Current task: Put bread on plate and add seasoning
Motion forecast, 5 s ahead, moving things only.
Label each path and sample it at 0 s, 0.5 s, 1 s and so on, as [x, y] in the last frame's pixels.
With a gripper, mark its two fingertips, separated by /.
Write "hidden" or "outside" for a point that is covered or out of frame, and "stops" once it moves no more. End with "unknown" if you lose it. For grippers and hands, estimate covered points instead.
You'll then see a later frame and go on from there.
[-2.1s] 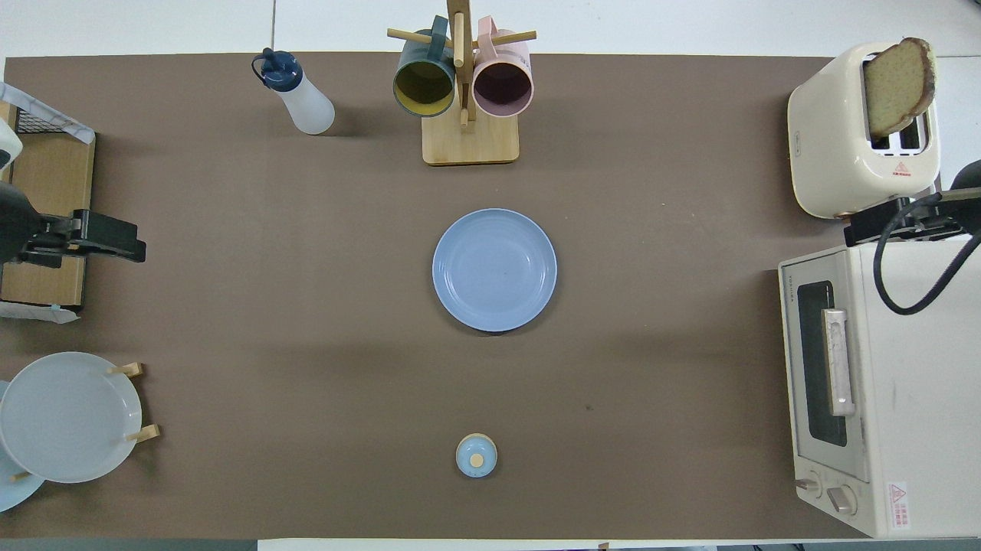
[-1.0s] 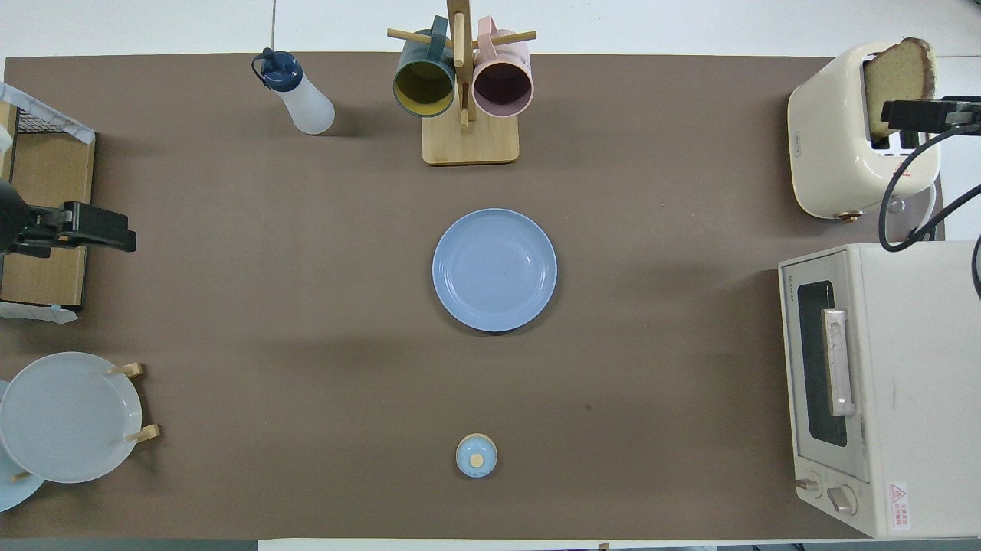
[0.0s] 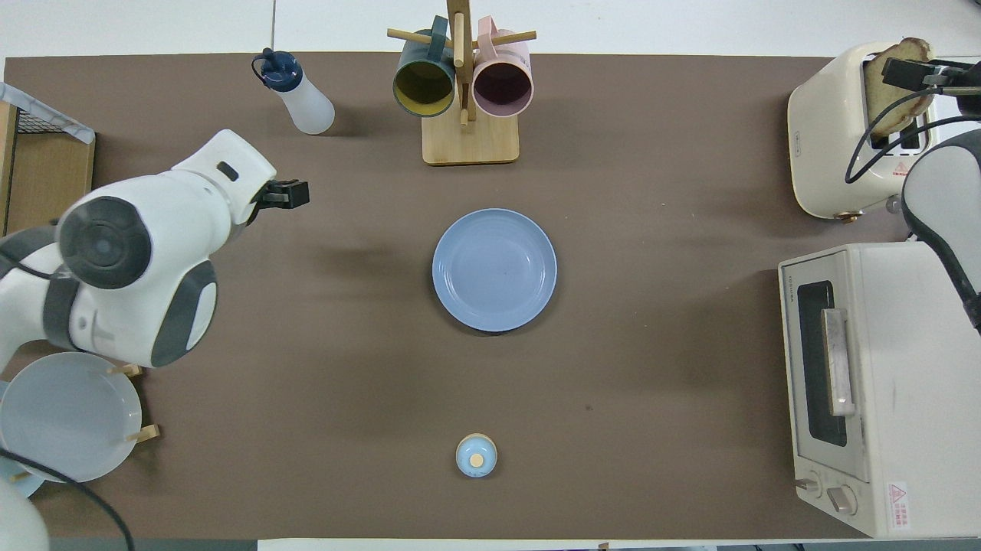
bread slice: [898, 92] [904, 87] [926, 70] [849, 74] [691, 146] [562, 215] [491, 240] [475, 264] [479, 267] [489, 256] [498, 257]
seasoning bottle with blue cap: [299, 95] [299, 95] [299, 95] [299, 95] [299, 95] [299, 95] [299, 95] [299, 94] [293, 84] [282, 76] [291, 100]
robot's left gripper: [292, 182]/[229, 183] [338, 163]/[283, 167] [331, 125]/[276, 132] [325, 110]/[271, 117] [332, 104]/[278, 110] [332, 102]/[278, 108] [330, 99]/[276, 105] [327, 97]/[281, 102] [311, 85]/[282, 89] [289, 76]/[265, 80] [305, 114]/[276, 111]
robot's right gripper: [957, 67]/[889, 63] [925, 78]/[898, 75] [954, 69]/[946, 70] [875, 47]/[868, 51] [697, 120]/[691, 121] [570, 201]/[565, 201] [499, 226]/[494, 226] [483, 252]/[478, 252] [489, 259]/[484, 258] [500, 245]/[495, 244] [526, 251]/[518, 249]

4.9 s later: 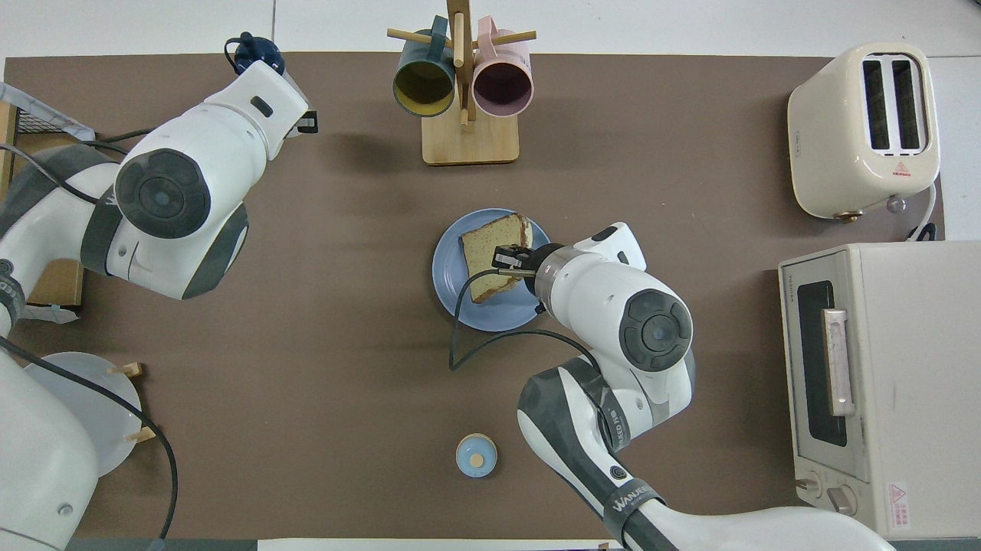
seasoning bottle with blue cap: [276, 83] [364, 181] [354, 196] [348, 227] [366, 292] [372, 319] [373, 322] stops
robot's left gripper: [291, 100]/[263, 98] [369, 195]/[342, 187] [360, 217]/[336, 205] [352, 248]/[334, 226] [348, 325]/[340, 295] [361, 343]/[355, 314] stops
robot's right gripper: [518, 252]/[514, 251] [543, 254]/[508, 246] [588, 238]/[531, 231] [565, 238]/[502, 224] [489, 278]/[436, 261] [435, 321]/[385, 314] [423, 305]/[388, 300] [411, 305]/[383, 301] [410, 303]/[394, 301] [406, 302]/[395, 300] [394, 294]/[384, 291]

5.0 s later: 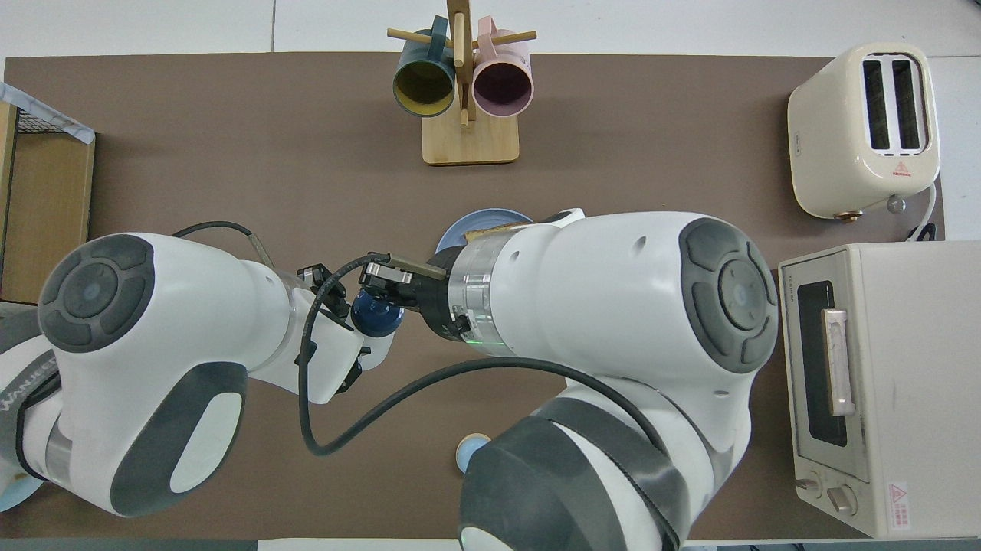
seasoning bottle with blue cap: [369, 328] [369, 331] [369, 332] [358, 317] [350, 304] [370, 288] [382, 262] [402, 246] [414, 245] [411, 240] [401, 231]
robot's left gripper: [361, 347]/[354, 316] [361, 350]/[355, 320] [364, 355]/[358, 325] [346, 340]/[338, 310] [328, 322]/[317, 292] [355, 305]/[346, 277] [388, 273]/[385, 246] [389, 262]/[390, 235] [403, 253]/[413, 228] [390, 245]/[402, 221] [380, 234]/[392, 210]
robot's right gripper: [394, 295]/[384, 291] [397, 278]/[388, 274] [423, 273]/[387, 254] [597, 215]/[529, 195] [829, 217]/[751, 213] [895, 249]/[817, 253] [907, 252]/[826, 257] [914, 250]/[834, 254] [930, 246]/[849, 250] stops

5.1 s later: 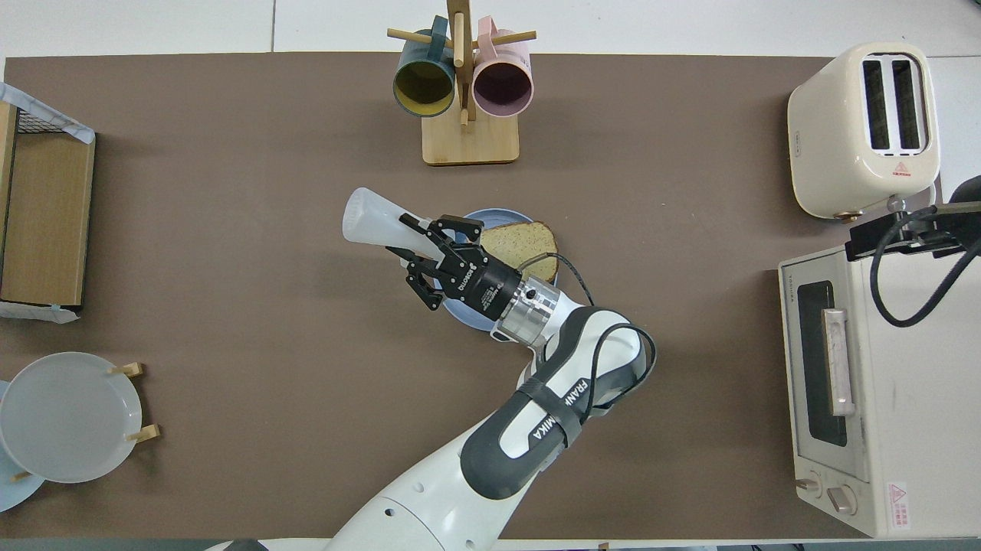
seasoning bottle with blue cap: [400, 230] [392, 226] [385, 222] [422, 250] [401, 236] [375, 252] hidden [274, 107] [289, 103] [310, 117] [316, 121]
robot's left gripper: [387, 240]/[399, 216] [421, 266]/[434, 243] [370, 232]/[379, 208] [413, 260]/[424, 237] [384, 244]/[392, 219] [370, 269]/[363, 240] [289, 199]/[259, 178] [288, 119]/[259, 114] [304, 114]/[278, 112] [324, 126]/[300, 123] [328, 132]/[305, 129]

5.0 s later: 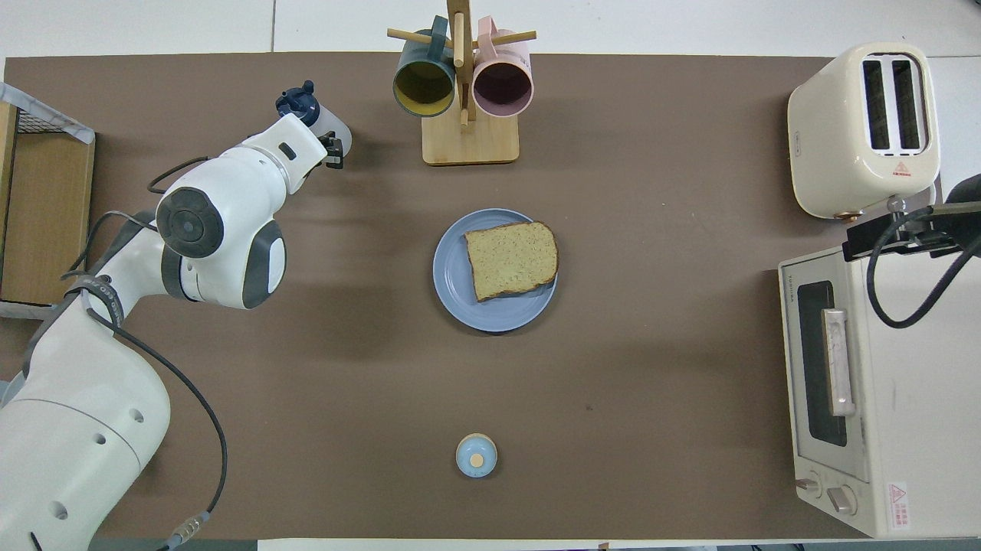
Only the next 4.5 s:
robot's left gripper: [328, 132]/[305, 129] [328, 131]/[306, 128] [339, 137]/[287, 129] [329, 158]/[275, 149] [327, 215]/[264, 201] [252, 224]/[170, 211] [94, 254]/[0, 238] [36, 258]/outside [100, 253]/[15, 245] [107, 250]/[25, 242]

